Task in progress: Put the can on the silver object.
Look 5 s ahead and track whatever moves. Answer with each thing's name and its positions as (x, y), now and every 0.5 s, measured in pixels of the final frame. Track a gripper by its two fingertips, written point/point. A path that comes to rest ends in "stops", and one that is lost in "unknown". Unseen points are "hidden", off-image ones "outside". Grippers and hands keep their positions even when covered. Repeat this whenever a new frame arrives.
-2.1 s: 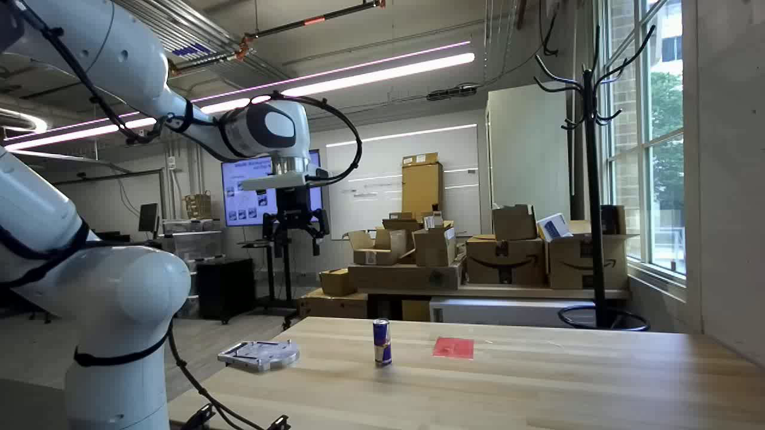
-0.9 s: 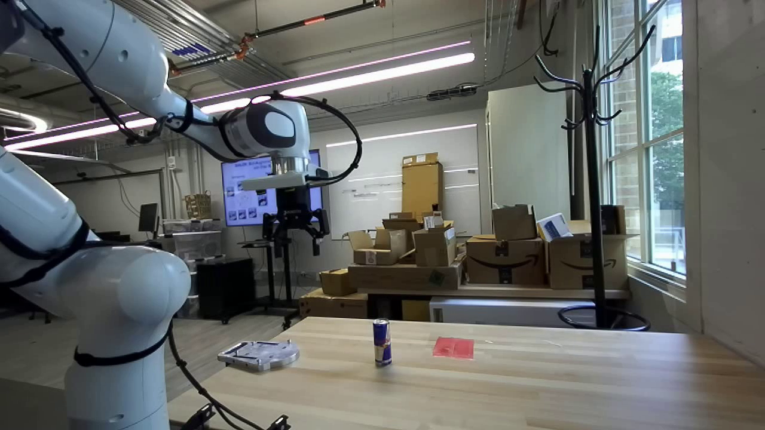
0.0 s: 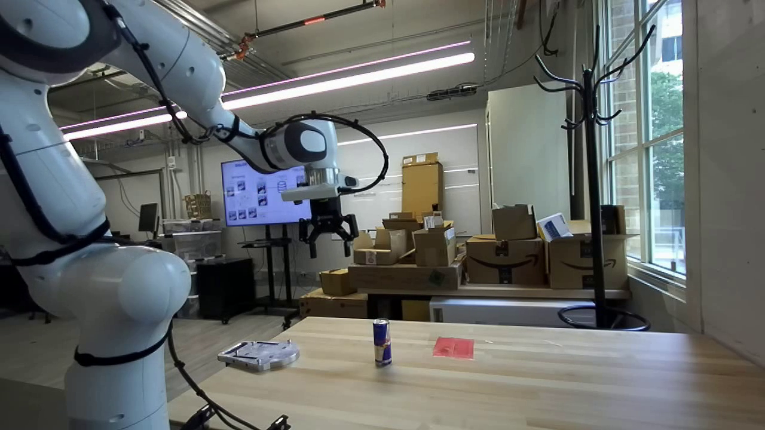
blue Red Bull can: (382, 342) (382, 342) (382, 342) (382, 342) (382, 342) (382, 342) (382, 342) (382, 342) (381, 342) (380, 338) (368, 319)
gripper: (348, 256)/(316, 259) (363, 273)/(334, 274) (378, 289)/(350, 291) (393, 298)/(366, 299) (393, 310)/(367, 310) (394, 319)/(368, 318) (393, 325)/(367, 323) (393, 332)/(367, 330) (389, 336)/(372, 335) (389, 335)/(373, 334) (378, 313)/(362, 313)

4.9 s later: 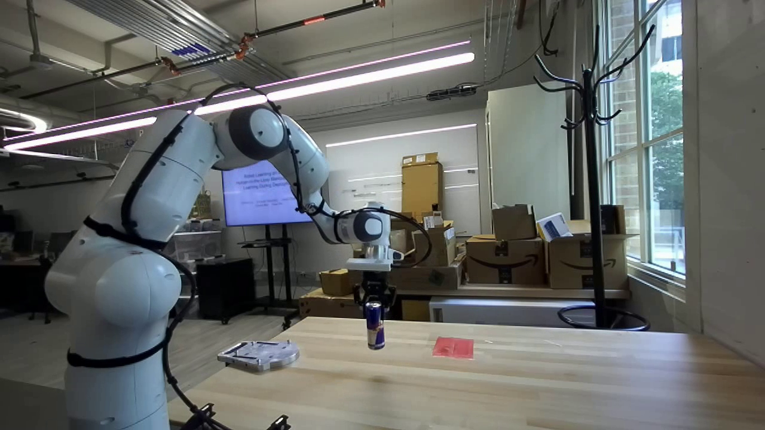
blue Red Bull can: (375, 326) (348, 301) (312, 281) (283, 277) (276, 285) (275, 301) (266, 314) (261, 322) (262, 329) stops
gripper: (383, 321)/(367, 320) (358, 295)/(341, 295) (321, 273)/(304, 275) (288, 269)/(271, 272) (284, 276)/(267, 279) (285, 295)/(269, 298) (273, 306)/(256, 310) (267, 314)/(250, 317) (270, 321)/(253, 324) (273, 323)/(257, 326) (282, 320)/(256, 325)

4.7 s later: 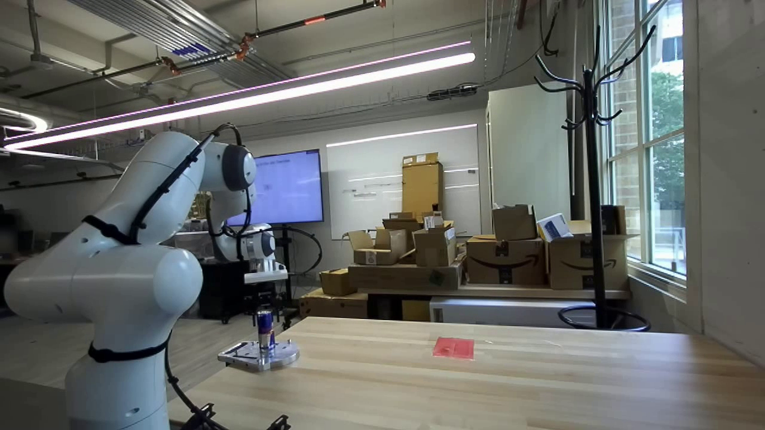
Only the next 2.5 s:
gripper: (277, 322)/(256, 326) (283, 313)/(257, 318) (276, 286)/(249, 291) (298, 277)/(270, 280) (329, 269)/(300, 270) (328, 265)/(300, 266)

